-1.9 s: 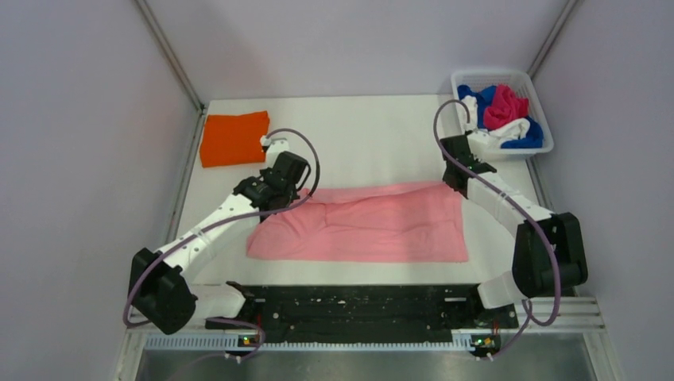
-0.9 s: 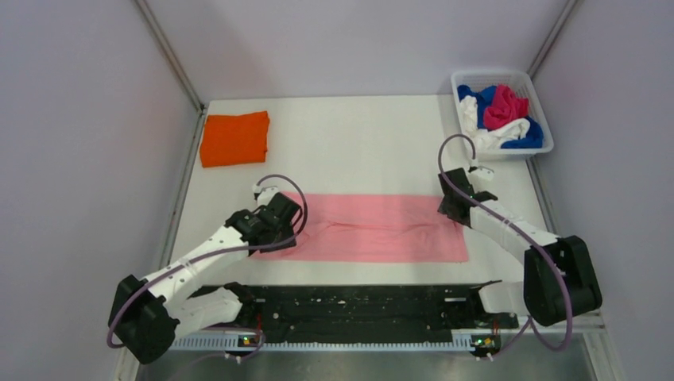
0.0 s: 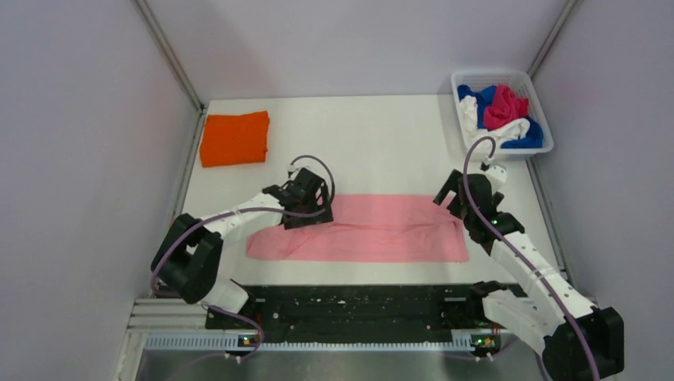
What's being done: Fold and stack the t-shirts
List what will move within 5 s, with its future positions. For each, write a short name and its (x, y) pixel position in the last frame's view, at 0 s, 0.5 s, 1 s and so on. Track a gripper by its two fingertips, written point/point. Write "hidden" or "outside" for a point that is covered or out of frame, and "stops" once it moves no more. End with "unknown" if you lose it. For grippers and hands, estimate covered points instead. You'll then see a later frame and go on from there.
pink t-shirt: (360, 228) (360, 228) (360, 228) (357, 224) (367, 204) (364, 196) stops
robot's left gripper: (301, 225)/(329, 219) (317, 246)/(343, 244) (298, 231)/(324, 222) (296, 203)/(317, 187) (355, 138)/(367, 119) (377, 132)/(385, 113) (356, 123)/(371, 106) (335, 186)/(359, 178) (323, 263)/(343, 261) (321, 278)/(335, 277) (332, 276)/(332, 276)
robot's right gripper: (441, 193)/(469, 208) (438, 193)/(467, 206) (408, 201)/(435, 208) (392, 216)/(419, 220) (352, 257)/(376, 251) (341, 258)/(365, 250) (369, 244)/(393, 240) (378, 258)/(400, 257) (382, 275)/(400, 274) (382, 271)/(395, 273) (387, 274)/(392, 275)

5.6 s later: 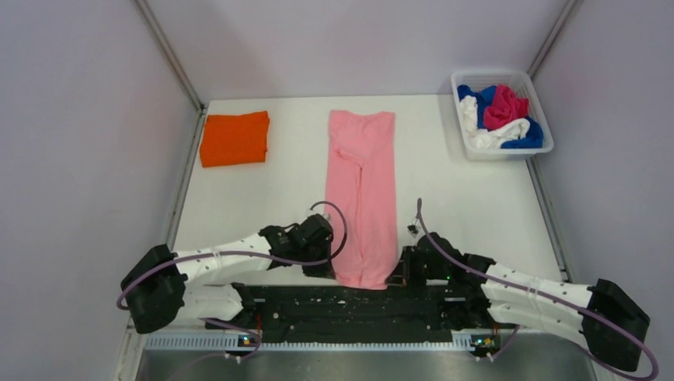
pink t-shirt: (361, 199) (360, 175) (361, 166) (361, 166) (361, 166) (361, 166) (361, 166) (361, 166) (361, 166) (361, 179) (355, 201)
robot's left gripper: (334, 276)/(334, 276) (335, 206)/(335, 206) (335, 173)/(335, 173) (326, 167)/(345, 162) (308, 184)/(333, 176) (305, 221)/(329, 212) (325, 215)/(330, 213) (329, 215)/(329, 215) (329, 215)/(329, 215) (325, 221)/(325, 221) (307, 228)/(307, 228)
robot's right gripper: (386, 281)/(386, 281) (378, 212)/(378, 212) (389, 178)/(389, 178) (382, 164)/(391, 166) (371, 177)/(393, 181) (365, 194)/(387, 197) (389, 214)/(414, 220) (385, 215)/(404, 219) (387, 218)/(395, 219) (389, 225)/(390, 225) (382, 238)/(382, 238)

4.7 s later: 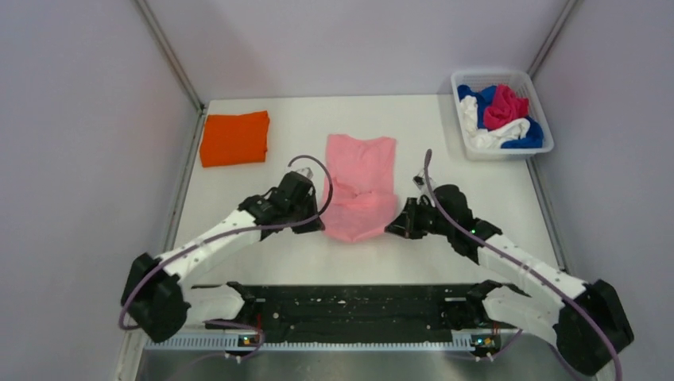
pink t-shirt: (360, 187) (352, 211) (355, 214) (356, 215) (357, 211) (358, 209) (358, 207) (358, 207) (358, 207) (359, 205) (297, 161)
robot's left gripper: (322, 227)/(322, 227) (298, 223)/(298, 223) (308, 198)/(308, 198) (315, 183)/(315, 183) (324, 171)/(324, 171) (325, 170)/(328, 169) (312, 179)/(336, 172) (314, 195)/(338, 187) (327, 197)/(342, 193) (340, 194)/(340, 194) (275, 147)/(275, 147)
robot's right gripper: (386, 229)/(386, 229) (381, 236)/(381, 236) (389, 224)/(389, 224) (394, 210)/(394, 210) (398, 198)/(398, 198) (397, 189)/(399, 189) (392, 178)/(411, 184) (382, 184)/(398, 190) (384, 181)/(402, 190) (398, 176)/(419, 184) (415, 174)/(440, 183)

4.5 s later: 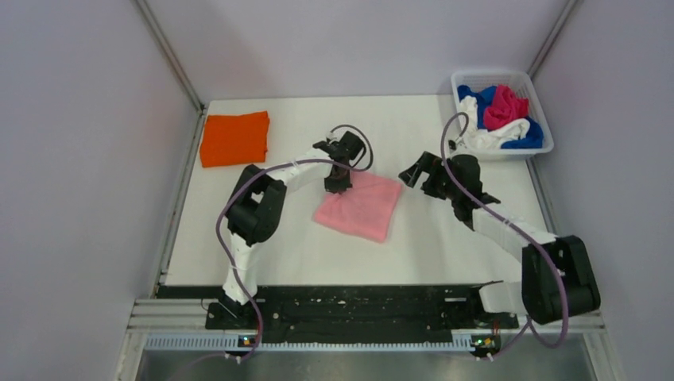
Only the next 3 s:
pink t-shirt: (359, 205) (293, 158) (268, 137) (247, 123) (236, 127) (234, 131) (234, 135)
robot's left gripper: (336, 191)/(336, 191) (270, 144)/(270, 144) (245, 110)/(245, 110) (236, 103)/(236, 103) (218, 106)/(218, 106) (199, 118)/(223, 120) (205, 113)/(233, 103)
robot's right gripper: (400, 175)/(422, 183) (416, 174)/(440, 183) (417, 177)/(442, 186) (416, 182)/(441, 191) (417, 183)/(443, 192) (418, 184)/(443, 194) (423, 181)/(449, 192)

